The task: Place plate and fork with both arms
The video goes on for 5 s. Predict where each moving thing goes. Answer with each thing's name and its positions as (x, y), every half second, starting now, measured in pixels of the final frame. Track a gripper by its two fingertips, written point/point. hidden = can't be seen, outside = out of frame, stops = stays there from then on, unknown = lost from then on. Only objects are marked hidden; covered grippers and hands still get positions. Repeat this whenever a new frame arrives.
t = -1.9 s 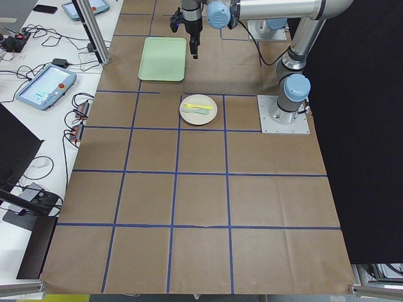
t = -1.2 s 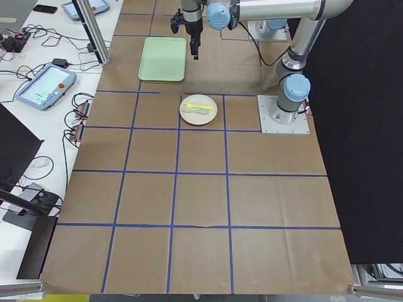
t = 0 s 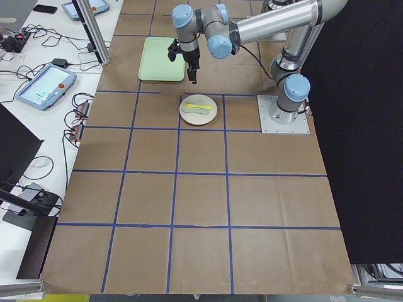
round white plate: (198, 109) (198, 109) (198, 109) (198, 109) (199, 109) (199, 109) (198, 106) (192, 91) hidden hidden hidden
yellow fork: (198, 106) (198, 106) (198, 106) (198, 106) (198, 106) (199, 105) (198, 103) (192, 88) hidden hidden hidden
pale green spoon: (196, 111) (196, 111) (196, 111) (197, 111) (197, 111) (197, 110) (197, 107) (190, 93) hidden hidden hidden
robot's left gripper: (195, 82)/(198, 69) (195, 108)/(199, 94) (192, 129)/(195, 114) (193, 131)/(198, 117) (194, 128)/(200, 114) (197, 123)/(198, 120) (195, 120)/(196, 119) (190, 102)/(191, 101) (180, 81)/(180, 80) (167, 71)/(167, 70) (166, 71)/(166, 70)

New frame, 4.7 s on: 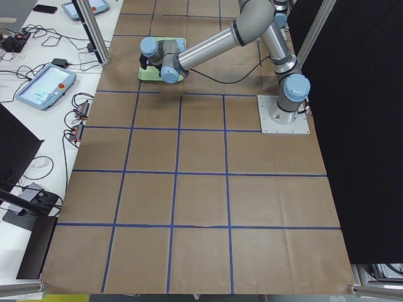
robot's left gripper: (167, 71)/(167, 70) (162, 70)/(162, 69) (161, 68)/(161, 67) (159, 68)/(159, 67) (158, 70)/(158, 68) (158, 70)/(158, 63) (167, 61)/(168, 46) (189, 45)/(190, 31) (200, 45)/(200, 31) (202, 48)/(202, 35) (203, 49)/(203, 35)
robot's right gripper: outside outside outside outside outside outside outside outside outside (176, 3)/outside (162, 26)/(163, 16)

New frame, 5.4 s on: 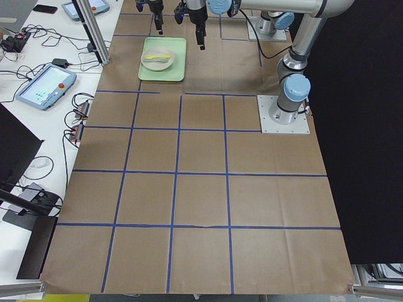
yellow fork: (157, 57) (157, 57) (157, 57) (157, 57) (157, 57) (157, 57) (157, 57) (157, 56) (156, 55) (156, 51) (157, 45)
robot's right gripper: (161, 37)/(162, 27) (161, 47)/(162, 39) (163, 50)/(163, 44) (163, 52)/(164, 47) (162, 56)/(163, 51) (161, 58)/(162, 53) (161, 58)/(161, 54) (161, 57)/(161, 55) (160, 56)/(160, 54) (159, 52)/(160, 50) (162, 42)/(162, 40)

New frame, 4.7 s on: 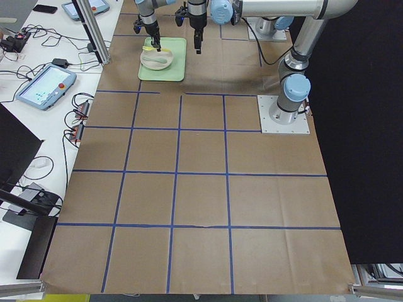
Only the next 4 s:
yellow fork: (156, 49) (158, 41) (160, 41) (163, 42) stops
robot's left gripper: (199, 55)/(201, 43) (204, 55)/(205, 43) (203, 51)/(205, 40) (203, 49)/(205, 38) stops
robot's right gripper: (160, 48)/(161, 46) (163, 37)/(164, 35) (165, 34)/(166, 32) (166, 43)/(166, 41) (165, 42)/(166, 37) (166, 28)/(167, 19) (178, 4)/outside outside outside

